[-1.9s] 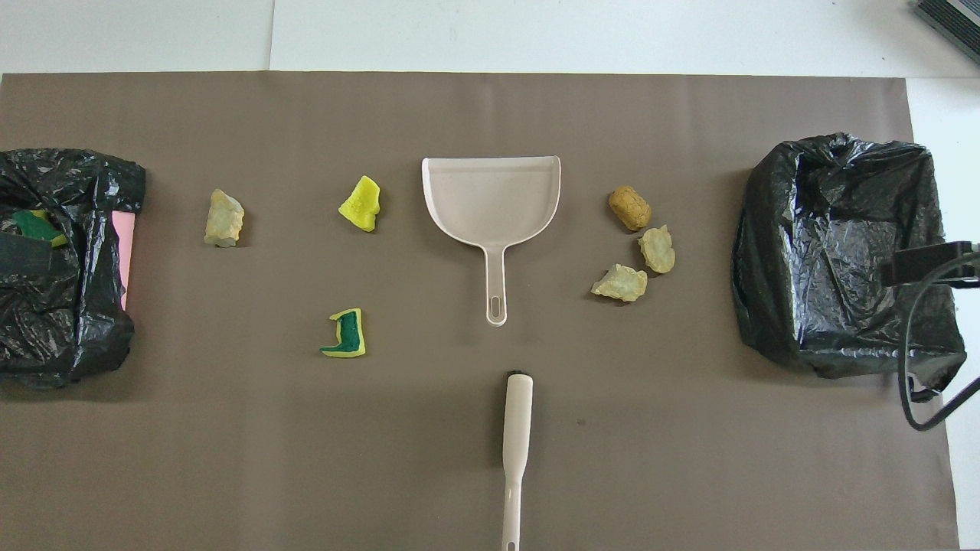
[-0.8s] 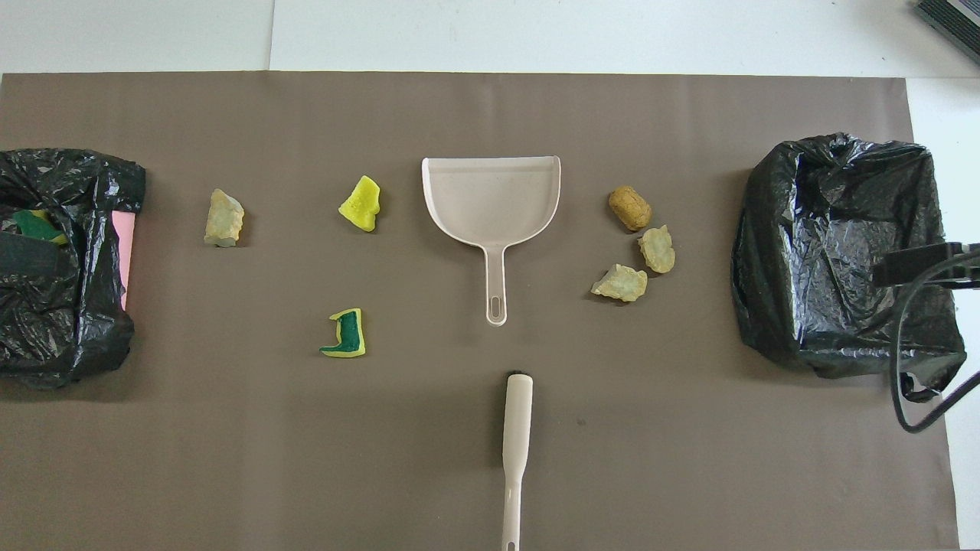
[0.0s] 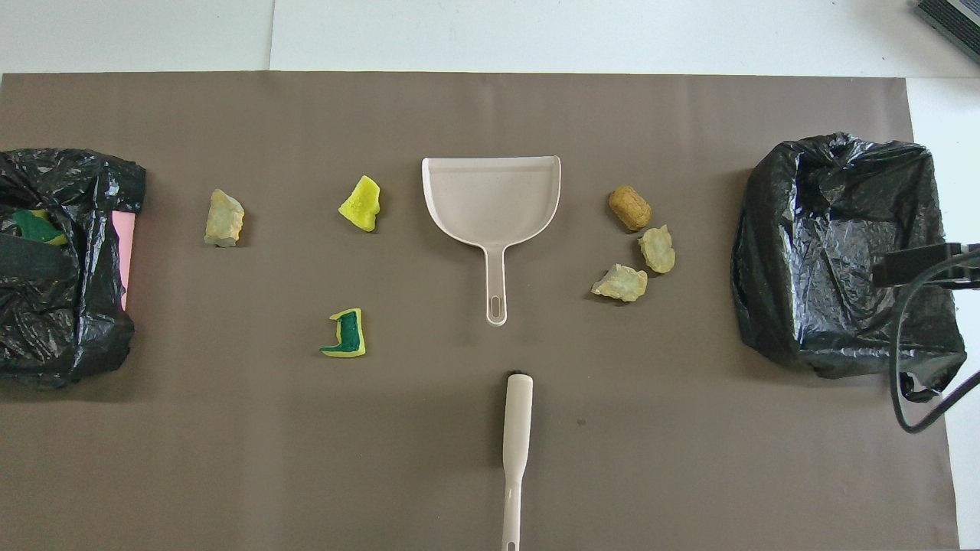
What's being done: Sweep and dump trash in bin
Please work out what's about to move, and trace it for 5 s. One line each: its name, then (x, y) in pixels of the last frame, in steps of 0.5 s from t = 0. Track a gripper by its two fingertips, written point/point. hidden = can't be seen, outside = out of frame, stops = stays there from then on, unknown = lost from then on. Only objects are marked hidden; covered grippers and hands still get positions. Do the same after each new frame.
beige hand brush: (516, 456) (516, 456) (516, 456) (516, 456) (516, 456) (516, 456) (516, 456) (515, 456) (513, 457) (446, 430) (330, 355)
robot's left gripper: (58, 267)/outside (87, 275)/outside (239, 328)/(151, 316) (382, 400)/(307, 385) (470, 466)/(402, 451) (519, 494)/(460, 480) (535, 518)/(478, 501) (526, 516)/(482, 505) (511, 512)/(496, 508) (449, 493)/(433, 489) (342, 410)/(324, 409)
robot's right gripper: (973, 276)/(882, 275) (975, 277)/(884, 275) (943, 283)/(856, 283) (814, 236)/(741, 238) (708, 227)/(645, 225) (641, 232)/(582, 225) (638, 242)/(579, 235) (638, 242)/(579, 235) (637, 242)/(578, 236) (612, 240)/(551, 237) (545, 266)/(486, 269)

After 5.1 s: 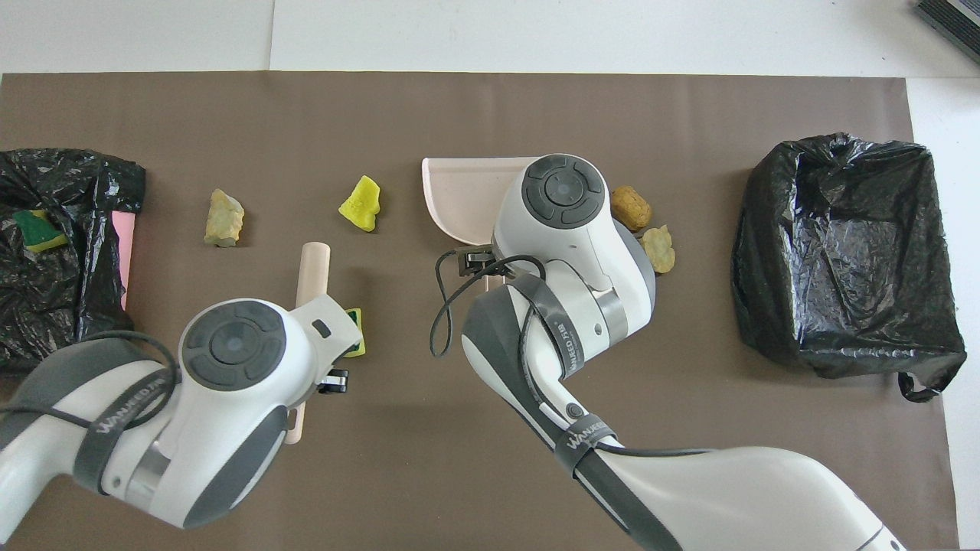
beige dustpan: (492, 211) (492, 211) (492, 211) (494, 196) (499, 224) (500, 266) (482, 287) (476, 291) stops
beige hand brush: (305, 338) (201, 250) (164, 214) (196, 224) (269, 235) (297, 231) (273, 223) (264, 222) (334, 247) (395, 282) (386, 290)
yellow sponge piece: (360, 204) (360, 204) (360, 204) (360, 204) (360, 204) (362, 202) (363, 202) (363, 202) (405, 231) (461, 272) (476, 290)
pale pastry chunk: (224, 219) (224, 219) (224, 219) (234, 220) (299, 232) (332, 237) (330, 236) (328, 236) (366, 263) (415, 304) (422, 316)
robot's left gripper: (314, 387)/(296, 386) (202, 300)/(184, 299) (162, 259)/(145, 257) (188, 268)/(172, 266) (260, 278)/(245, 273) (296, 278)/(281, 273) (252, 266)/(238, 259) (227, 259)/(215, 251) (297, 277)/(287, 266) (366, 329)/(357, 318) (357, 324)/(344, 314)
robot's right gripper: (539, 267)/(481, 270) (522, 270)/(466, 276) (517, 279)/(482, 283) (524, 273)/(505, 277) (581, 275)/(565, 289) (588, 295)/(580, 312) (558, 318)/(550, 335) stops

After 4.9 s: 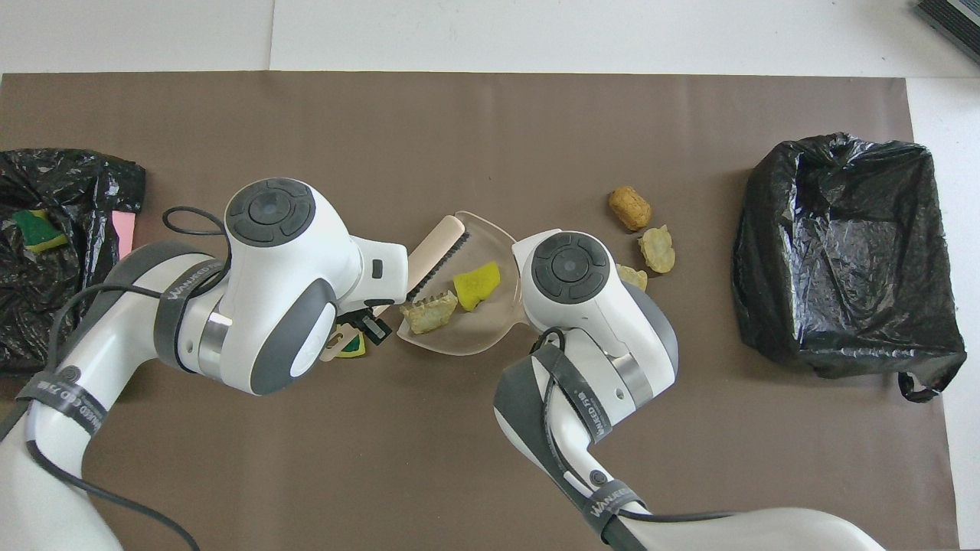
beige dustpan: (476, 291) (475, 315) (478, 345) (486, 356) (484, 354) (481, 350) (479, 350) (478, 350) (493, 341) stops
beige hand brush: (401, 283) (335, 312) (309, 341) (308, 353) (364, 376) (420, 380) (414, 353) (395, 332) (424, 348) (470, 364) (491, 342)
yellow sponge piece: (476, 285) (475, 307) (474, 332) (481, 343) (490, 347) (503, 342) (507, 337) (505, 336) (519, 329) (522, 335) (521, 341)
green and yellow sponge piece: (346, 334) (346, 334) (347, 334) (348, 334) (400, 336) (457, 335) (456, 318) (439, 301) (460, 293) hidden (472, 292)
pale pastry chunk: (429, 312) (400, 329) (406, 368) (417, 358) (439, 367) (466, 368) (468, 355) (461, 345) (477, 338) (479, 346) hidden
robot's left gripper: (368, 324)/(356, 314) (328, 353)/(312, 350) (316, 377)/(299, 381) (312, 393)/(296, 397) (378, 412)/(362, 414) (440, 431)/(424, 432) (433, 390)/(417, 392) (410, 374)/(393, 376) (429, 385)/(413, 386) (478, 420)/(461, 417) (501, 383)/(484, 381)
robot's right gripper: (558, 317)/(550, 334) (567, 324)/(564, 343) (569, 321)/(571, 341) (575, 336)/(577, 355) (567, 347)/(566, 367) (567, 348)/(566, 367) (568, 347)/(567, 366) (569, 344)/(568, 363) (586, 332)/(585, 352) stops

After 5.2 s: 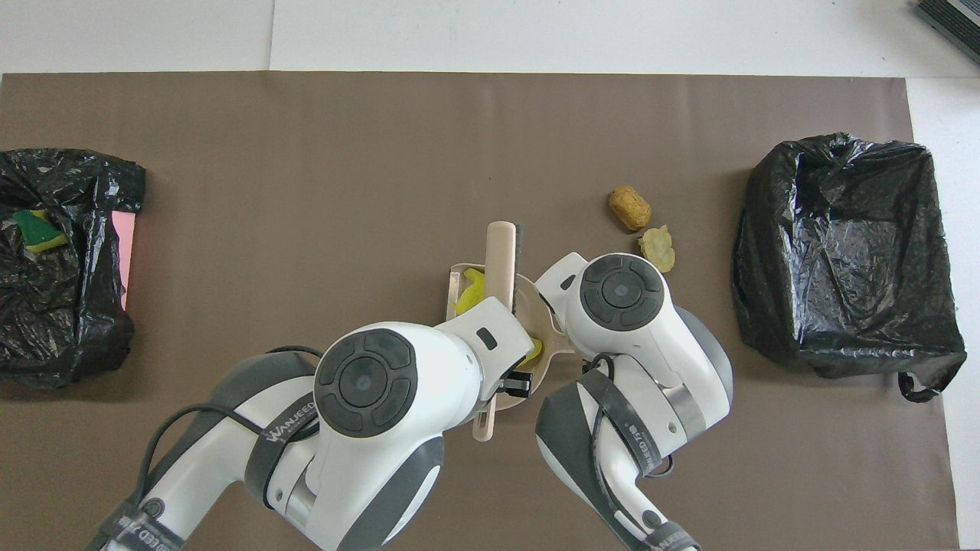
beige dustpan: (499, 338) (507, 337) (545, 309) (706, 276) (891, 249) (937, 262) (932, 277) (951, 272) (938, 267) (818, 227) (645, 200)
beige hand brush: (495, 328) (457, 335) (417, 378) (444, 427) (479, 474) stops
yellow sponge piece: (521, 341) (519, 341) (557, 315) (718, 286) (906, 262) (947, 267) (893, 293) (876, 302) (873, 303) (873, 303) hidden
green and yellow sponge piece: (472, 292) (482, 291) (519, 263) (681, 227) (872, 198) (906, 221) (859, 252) (853, 258) (853, 257) (853, 256) hidden
pale pastry chunk: hidden (488, 355) (522, 332) (679, 302) (862, 278) (893, 295) (842, 309) (835, 311) (835, 311) (835, 311) hidden
robot's left gripper: (500, 376)/(483, 373) (466, 380)/(448, 380) (429, 417)/(412, 418) (478, 493)/(461, 495) (494, 534)/(478, 536) (490, 535)/(468, 536) (516, 507)/(455, 509) (457, 353)/(394, 350) (332, 276)/(255, 265) (199, 263)/(113, 249) (99, 303)/(4, 289)
robot's right gripper: (591, 334)/(590, 354) (593, 332)/(593, 352) (638, 311)/(636, 332) (838, 277)/(834, 300) outside outside outside outside outside (966, 225)/(961, 252) (733, 265)/(715, 283)

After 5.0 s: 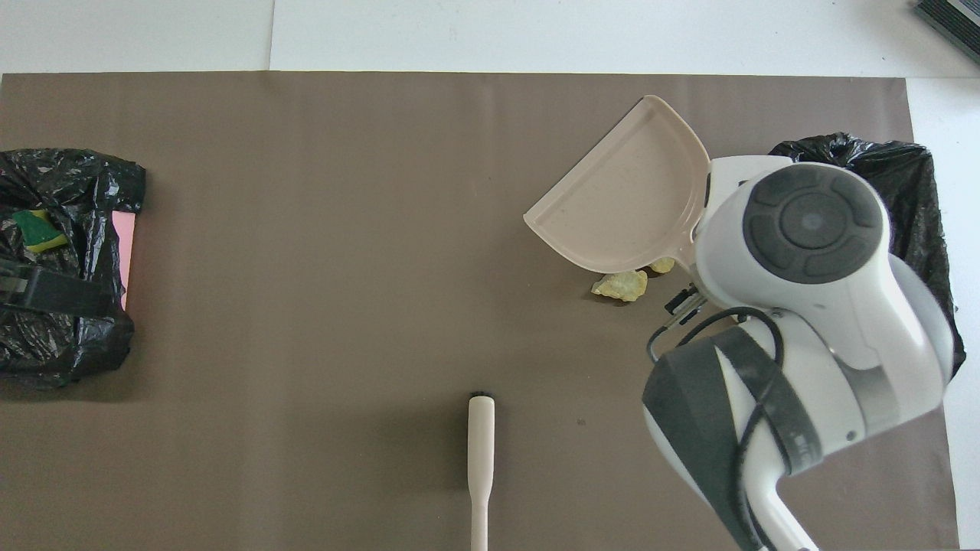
beige dustpan: (635, 199) (545, 181) (491, 187) (474, 202) (472, 218) stops
beige hand brush: (481, 474) (481, 474) (481, 474) (481, 474) (481, 474) (481, 474) (481, 474) (481, 474) (479, 474) (493, 468) (561, 437)
robot's left gripper: (98, 304)/(2, 290) (98, 295)/(3, 283) (98, 294)/(2, 282) (98, 294)/(2, 282) (98, 294)/(2, 282) (98, 294)/(2, 282) (98, 294)/(2, 282) (94, 307)/outside (156, 280)/(66, 262) (340, 245)/(265, 232) (458, 255)/(396, 241)
robot's right gripper: (723, 268)/(704, 285) (576, 269)/(555, 273) (491, 270)/(472, 268) (476, 281)/(457, 280) (487, 294)/(461, 293) (525, 323)/(460, 325) (510, 431)/(445, 435) (513, 512)/(453, 519) (499, 535)/(461, 540) (490, 533)/(473, 535) (577, 496)/(559, 499)

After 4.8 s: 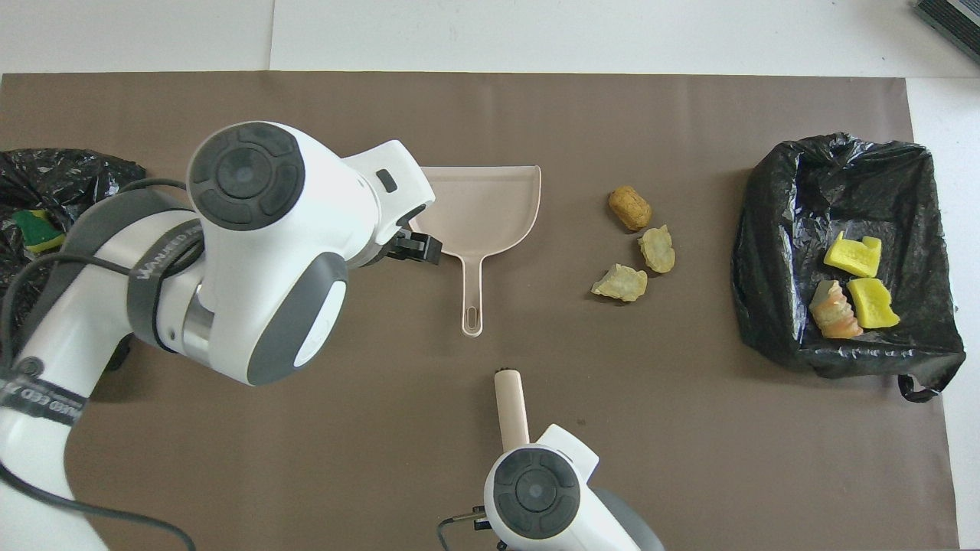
beige dustpan: (472, 220) (472, 220) (472, 220) (472, 220) (469, 211) (432, 231) (437, 259) (464, 289) stops
beige hand brush: (519, 458) (630, 404) (697, 296) (683, 268) (652, 273) (699, 264) (690, 311) (611, 334) (555, 326) (559, 299) (637, 242)
brown nugget: (629, 207) (629, 207) (629, 207) (624, 209) (597, 220) (593, 222) stops
pale rounded food scrap: (657, 249) (657, 249) (657, 249) (651, 255) (615, 265) (606, 268) (606, 268) (570, 272) (517, 275) (487, 276) (492, 274)
pale angular food scrap: (620, 283) (620, 283) (620, 283) (620, 283) (593, 302) (586, 306) (586, 306) (570, 320) (511, 327) (477, 328) (478, 321)
robot's left gripper: (418, 250)/(352, 235) (477, 258)/(419, 244) (500, 284)/(446, 273) (490, 276)/(448, 269) (465, 264)/(446, 259) (397, 275)/(382, 261) (381, 287)/(373, 269) (402, 317)/(396, 299) (406, 326)/(401, 307) stops
robot's right gripper: (533, 515)/(516, 517) (649, 449)/(630, 451) (735, 323)/(718, 328) (713, 297)/(698, 303) (660, 316)/(645, 321) (721, 302)/(703, 306) (714, 349)/(698, 353) (630, 372)/(615, 375) (543, 374)/(528, 375) (569, 340)/(553, 341) (664, 275)/(648, 281)

